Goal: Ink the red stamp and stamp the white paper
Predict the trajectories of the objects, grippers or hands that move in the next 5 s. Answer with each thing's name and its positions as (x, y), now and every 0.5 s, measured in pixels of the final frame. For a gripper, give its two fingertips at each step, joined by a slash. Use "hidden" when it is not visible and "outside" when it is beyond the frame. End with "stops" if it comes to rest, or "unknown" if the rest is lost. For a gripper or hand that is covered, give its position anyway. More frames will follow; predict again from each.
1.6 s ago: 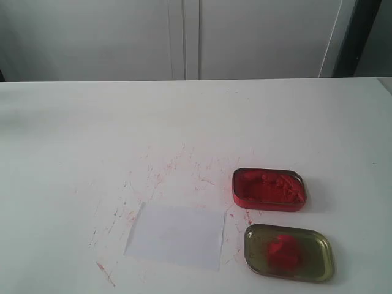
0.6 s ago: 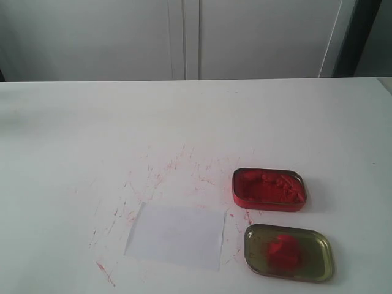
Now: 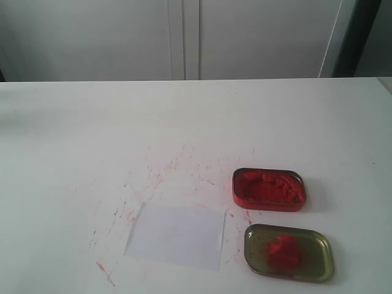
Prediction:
robot's right gripper: outside outside outside outside outside outside outside outside outside (382, 180)/(382, 180) (334, 184)/(334, 184)

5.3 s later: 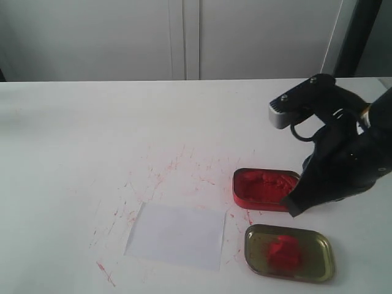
red stamp: (284, 252) (284, 252) (284, 252) (284, 252) (284, 252) (284, 252) (284, 252) (283, 243) (281, 211) (277, 185) (273, 179)
robot's right gripper: (304, 193)/(304, 193) (274, 220)/(274, 220) (284, 239)/(284, 239) (283, 230)/(285, 219) (286, 244)/(288, 230) (283, 252)/(285, 229) (283, 256)/(284, 233) (285, 252)/(285, 244) (277, 224)/(278, 216) (256, 176)/(260, 170) (266, 175)/(270, 170)

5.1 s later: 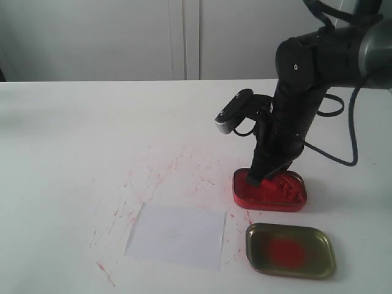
red stamp: (272, 178) (268, 187) (273, 189) (273, 189) (271, 189) (271, 189) (266, 182) (262, 169) (263, 170) (262, 179) (261, 187)
red ink paste tin: (269, 189) (269, 189) (269, 189) (269, 189) (269, 189) (269, 190) (265, 184) (258, 171) (259, 172) (258, 182) (257, 191)
robot's right gripper: (266, 178)/(269, 173) (261, 187)/(264, 182) (268, 190)/(271, 186) (268, 196)/(272, 192) (268, 199)/(271, 195) (268, 199)/(271, 194) (263, 173)/(267, 169) (254, 170)/(258, 167) (257, 176)/(262, 174) (261, 177)/(265, 176) (254, 186)/(258, 185)

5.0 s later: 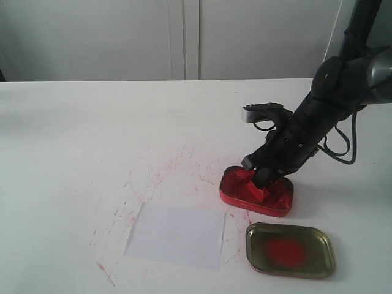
red stamp: (261, 187) (257, 182) (248, 175) (229, 172) (207, 182) (183, 201) (180, 206) (181, 216) (179, 221) (176, 225) (173, 227)
robot's right gripper: (254, 186)/(258, 185) (253, 183)/(257, 182) (252, 166)/(257, 165) (232, 162)/(237, 160) (192, 184)/(197, 182) (175, 205)/(181, 202) (171, 200)/(176, 195) (176, 216)/(181, 210) (176, 216)/(180, 211) (173, 223)/(178, 218) (173, 237)/(177, 232)

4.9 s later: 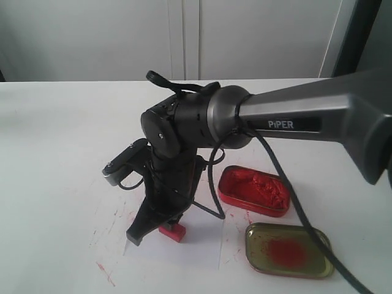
red stamp: (173, 227) (174, 228) (175, 228) (172, 214) (171, 204) (164, 184) (153, 158) (154, 127) (158, 141) (165, 158) (175, 171)
robot's right gripper: (172, 235)/(177, 230) (172, 239)/(177, 234) (169, 228)/(174, 223) (170, 203)/(175, 198) (165, 202)/(170, 198) (160, 189)/(166, 186) (148, 156)/(155, 154) (148, 123)/(154, 123) (148, 138)/(153, 138) (167, 159)/(171, 159) (169, 170)/(173, 170)

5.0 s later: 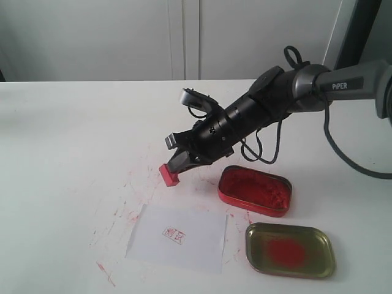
red stamp: (175, 171) (175, 171) (176, 175) (180, 176) (184, 178) stops
robot's right gripper: (169, 170)/(173, 170) (169, 170)/(173, 170) (170, 174)/(175, 174) (167, 170)/(182, 170) (172, 169)/(191, 168) (177, 149)/(196, 147) (187, 135)/(187, 135) (219, 138)/(219, 138) (270, 152)/(270, 152) (314, 148)/(314, 148) (354, 146)/(354, 146)

